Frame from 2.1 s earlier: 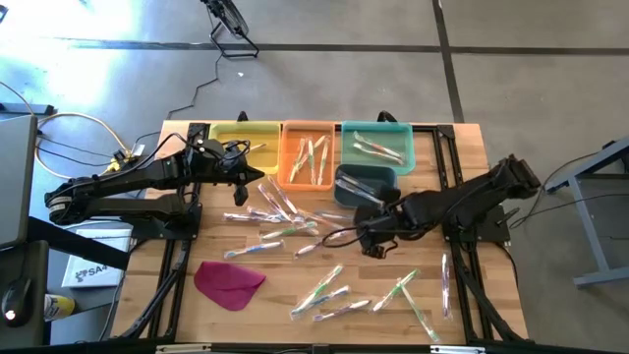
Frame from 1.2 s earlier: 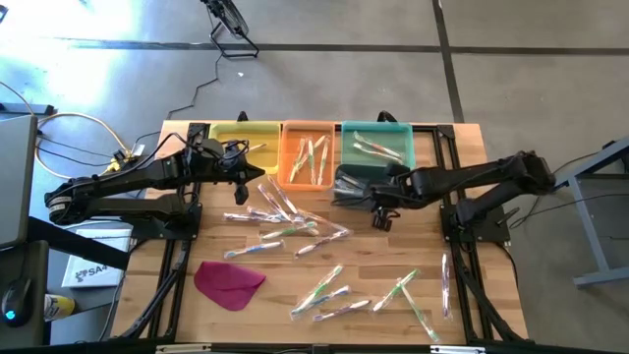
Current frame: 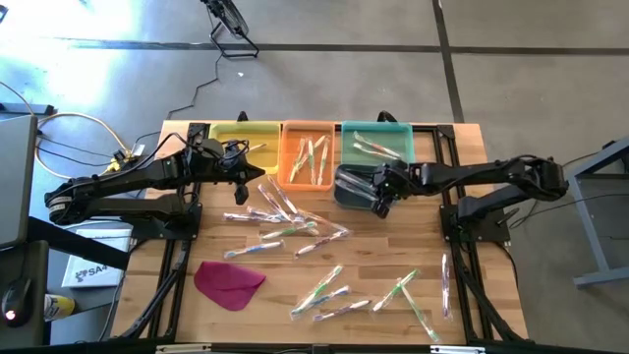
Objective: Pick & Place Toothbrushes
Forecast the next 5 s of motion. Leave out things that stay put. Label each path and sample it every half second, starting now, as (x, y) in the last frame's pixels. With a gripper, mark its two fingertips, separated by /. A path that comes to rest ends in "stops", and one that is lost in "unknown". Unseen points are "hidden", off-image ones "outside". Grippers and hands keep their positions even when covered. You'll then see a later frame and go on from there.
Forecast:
robot's right gripper: (374, 192)/(374, 192) (375, 197)/(376, 196) (373, 197)/(376, 192) (363, 196)/(366, 189) (346, 196)/(347, 193) (345, 207)/(345, 207) (342, 217)/(342, 217) (338, 222)/(338, 222) (322, 237)/(322, 237) (333, 253)/(333, 253) (355, 282)/(355, 281)

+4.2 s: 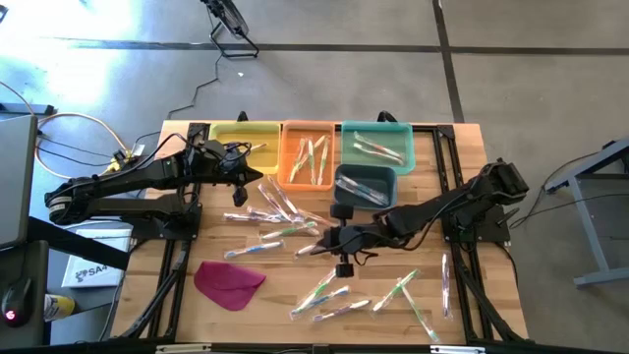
wrapped purple toothbrush: (445, 285) (445, 285) (445, 285) (445, 285) (445, 285) (445, 285) (445, 285) (440, 285) (424, 270) (416, 263) (409, 258)
robot's right gripper: (319, 244)/(319, 244) (345, 265)/(345, 265) (362, 290)/(363, 290) (420, 283)/(420, 283) (439, 276)/(439, 276) (445, 272)/(448, 272) (449, 272)/(450, 272) (439, 276)/(439, 276) (421, 259)/(421, 259) (398, 248)/(398, 248) (389, 247)/(389, 247)

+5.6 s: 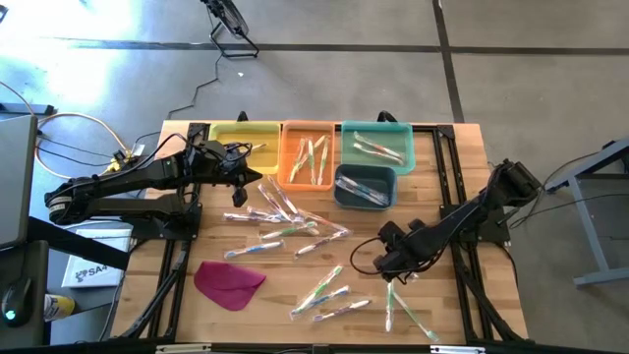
wrapped purple toothbrush: (402, 252) (401, 252) (401, 252) (400, 251) (399, 251) (398, 250) (390, 242) (375, 228) (361, 214) (350, 199) (340, 184)
robot's left gripper: (262, 176)/(262, 176) (262, 176)/(262, 176) (262, 176)/(262, 176) (262, 176)/(262, 176) (262, 176)/(262, 176) (262, 176)/(262, 176) (262, 176)/(262, 176) (264, 174)/(264, 174) (271, 158)/(271, 158) (284, 162)/(284, 162) (305, 166)/(305, 166)
robot's right gripper: (393, 245)/(393, 245) (390, 247)/(392, 245) (393, 249)/(402, 244) (392, 252)/(400, 247) (393, 251)/(399, 248) (395, 250)/(396, 250) (394, 251)/(394, 250) (385, 253)/(386, 252) (368, 224)/(368, 223) (346, 195)/(346, 194) (339, 181)/(339, 181)

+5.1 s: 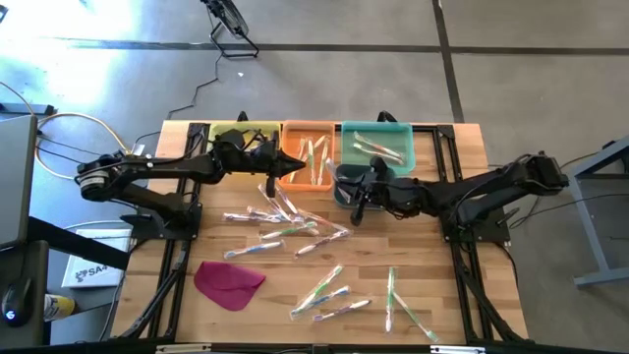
wrapped purple toothbrush: (338, 181) (325, 180) (321, 180) (319, 180) (319, 180) (319, 180) (319, 180) (319, 180) (319, 180) (320, 180) (311, 164)
robot's left gripper: (306, 165)/(306, 165) (308, 166)/(308, 173) (309, 171)/(308, 181) (310, 169)/(309, 178) (315, 173)/(314, 182) (318, 171)/(316, 180) (324, 172)/(322, 181) (323, 176)/(323, 178) (323, 176)/(323, 178) (323, 176)/(323, 177) (315, 160)/(315, 161)
robot's right gripper: (337, 181)/(337, 181) (324, 181)/(324, 181) (320, 182)/(320, 181) (320, 182)/(320, 181) (320, 181)/(320, 180) (320, 181)/(320, 181) (320, 182)/(320, 181) (320, 182)/(320, 181) (320, 182)/(320, 181) (317, 189)/(322, 179) (331, 192)/(341, 178)

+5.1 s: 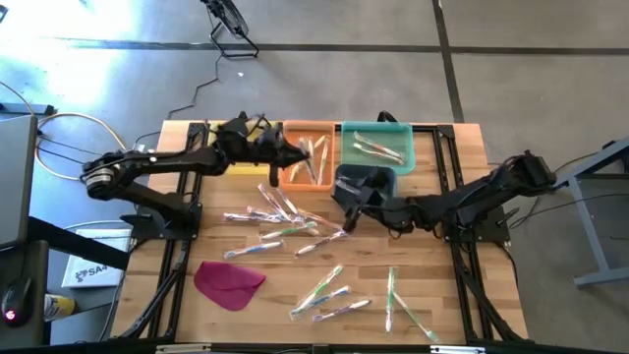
wrapped purple toothbrush: (309, 160) (268, 136) (247, 129) (241, 135) (243, 141) (248, 145) stops
robot's left gripper: (310, 155)/(310, 155) (273, 129)/(274, 130) (250, 121)/(251, 121) (249, 128)/(249, 129) (248, 134)/(248, 135) (247, 130)/(252, 135) (256, 135)/(260, 139) (270, 140)/(270, 140) (286, 155)/(286, 155) (284, 173)/(284, 173) (285, 180)/(285, 180)

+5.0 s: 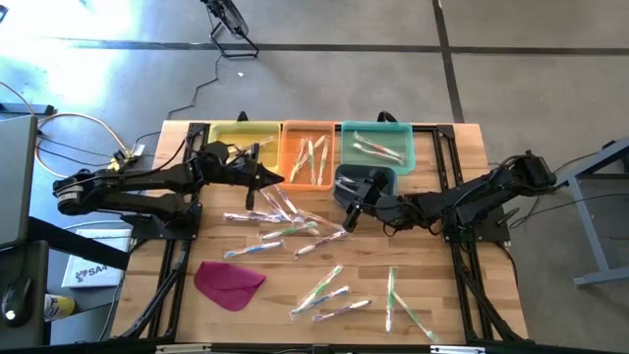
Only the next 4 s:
robot's right gripper: (334, 194)/(341, 184) (334, 194)/(341, 184) (334, 195)/(340, 184) (335, 191)/(342, 180) (345, 209)/(352, 198) (367, 247)/(372, 241) (377, 267)/(377, 267) (398, 278)/(398, 278) (399, 295)/(399, 295)

